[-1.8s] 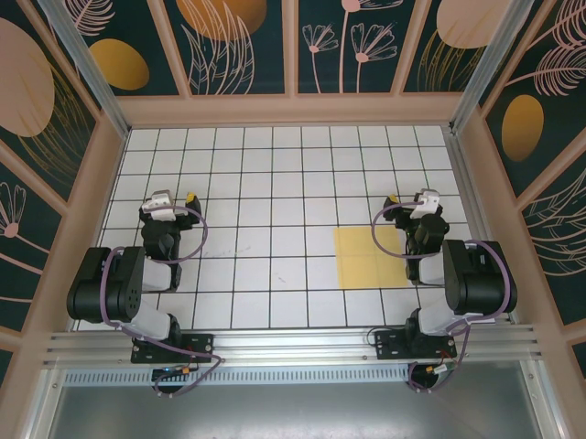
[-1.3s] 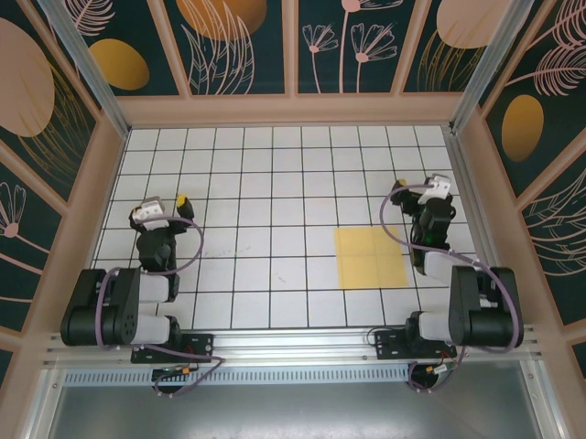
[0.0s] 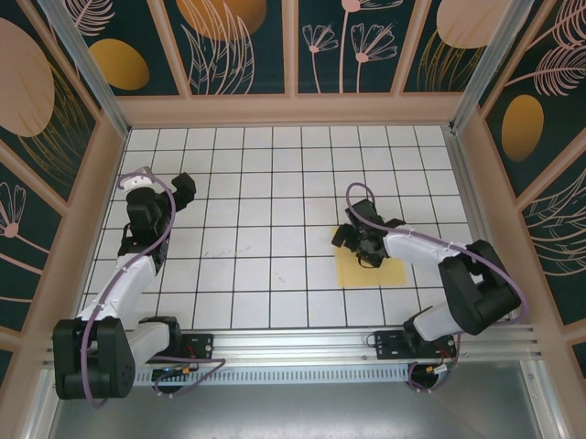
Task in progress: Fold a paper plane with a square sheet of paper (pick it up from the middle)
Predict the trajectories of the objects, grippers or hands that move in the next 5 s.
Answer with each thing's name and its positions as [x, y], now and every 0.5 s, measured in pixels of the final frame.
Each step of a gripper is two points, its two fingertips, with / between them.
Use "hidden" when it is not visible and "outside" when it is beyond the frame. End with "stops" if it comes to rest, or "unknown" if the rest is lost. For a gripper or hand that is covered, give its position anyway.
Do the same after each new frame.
yellow paper sheet: [368, 255] [331, 227] [315, 219] [315, 219] [315, 219] [313, 218] [314, 217] [312, 219] [313, 220] [305, 215] [283, 203]
robot's left gripper: [157, 191]/[183, 176] [159, 192]/[185, 177] [161, 193]/[187, 179] [164, 193]/[189, 179] [165, 194]/[190, 181] [165, 194]/[191, 180] [166, 194]/[192, 181] [167, 195]/[193, 182] [168, 196]/[193, 182] [169, 196]/[194, 182] [196, 199]/[213, 187]
robot's right gripper: [341, 242]/[367, 255] [303, 216]/[328, 227] [295, 213]/[325, 217] [300, 208]/[329, 207] [298, 211]/[327, 208] [300, 213]/[327, 210] [303, 211]/[325, 210] [296, 215]/[325, 213] [297, 218]/[323, 218] [301, 217]/[318, 217] [280, 198]/[288, 200]

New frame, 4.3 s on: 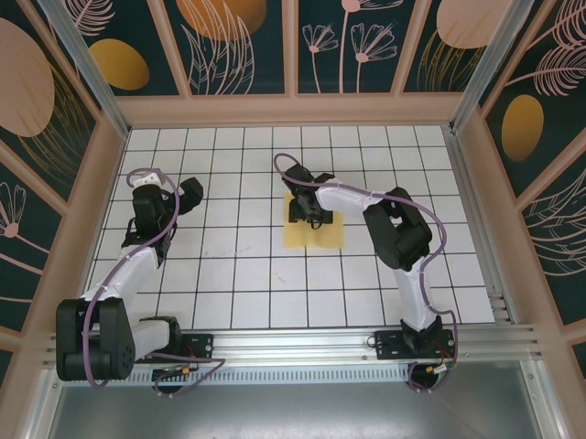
yellow paper sheet: [313, 220] [292, 208] [287, 212] [294, 226] stops
robot's left gripper: [168, 196]/[193, 182] [184, 198]/[205, 185] [220, 203]/[235, 194] [258, 215]/[265, 211] [273, 217]/[278, 215] [267, 216]/[272, 212] [268, 214]/[273, 211] [272, 213]/[277, 210] [276, 215]/[279, 213] [281, 216]/[283, 215] [282, 215]/[284, 214]
robot's right gripper: [299, 218]/[322, 218] [292, 210]/[301, 211] [288, 208]/[295, 211] [296, 220]/[302, 222] [298, 224]/[305, 226] stops

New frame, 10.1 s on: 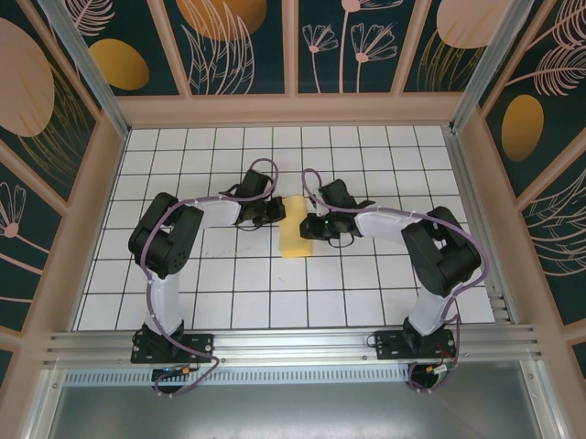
robot's right gripper: [302, 233]/[306, 234] [296, 239]/[299, 239] [305, 253]/[308, 253] [303, 224]/[306, 224] [300, 210]/[303, 211] [306, 207]/[308, 207] [298, 195]/[300, 195] [301, 199]/[303, 199] [299, 210]/[301, 211] [301, 224]/[304, 225] [306, 236]/[309, 236]

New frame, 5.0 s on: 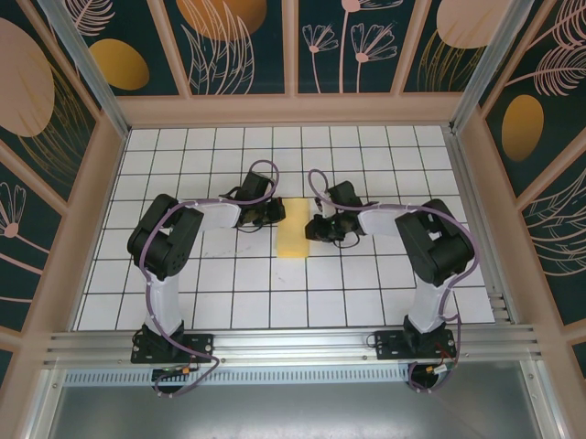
yellow paper sheet: [293, 228] [294, 228] [294, 228] [294, 227] [294, 225] [293, 226] [290, 229] [292, 230] [301, 238] stops
robot's left gripper: [281, 215]/[281, 215] [281, 215]/[281, 215] [281, 215]/[281, 215] [281, 215]/[281, 214] [274, 202]/[281, 200] [250, 213]/[263, 207] [233, 225]/[247, 218] [244, 228]/[255, 222] [281, 239]/[286, 237] [297, 262]/[300, 261] [297, 264]/[299, 263]
robot's right gripper: [306, 235]/[309, 236] [294, 231]/[297, 231] [297, 243]/[299, 243] [307, 256]/[309, 256] [307, 236]/[310, 236] [300, 246]/[303, 246] [277, 230]/[280, 231] [294, 216]/[297, 216] [308, 227]/[311, 228] [305, 225]/[309, 227] [308, 239]/[309, 240]

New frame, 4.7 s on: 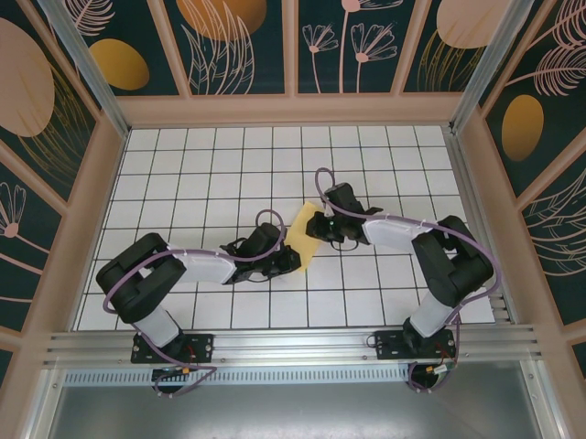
robot's left gripper: [297, 263]/[300, 262] [298, 261]/[301, 260] [304, 257]/[306, 257] [302, 263]/[304, 262] [302, 263]/[303, 262] [303, 263]/[303, 262] [303, 262]/[304, 262] [302, 262]/[303, 261] [315, 244]/[317, 243] [312, 247]/[314, 247] [307, 257]/[308, 257]
robot's right gripper: [308, 231]/[310, 231] [309, 246]/[310, 246] [308, 248]/[308, 248] [308, 248]/[308, 248] [315, 238]/[316, 238] [324, 224]/[324, 224] [332, 212]/[333, 212] [317, 226]/[318, 226] stops

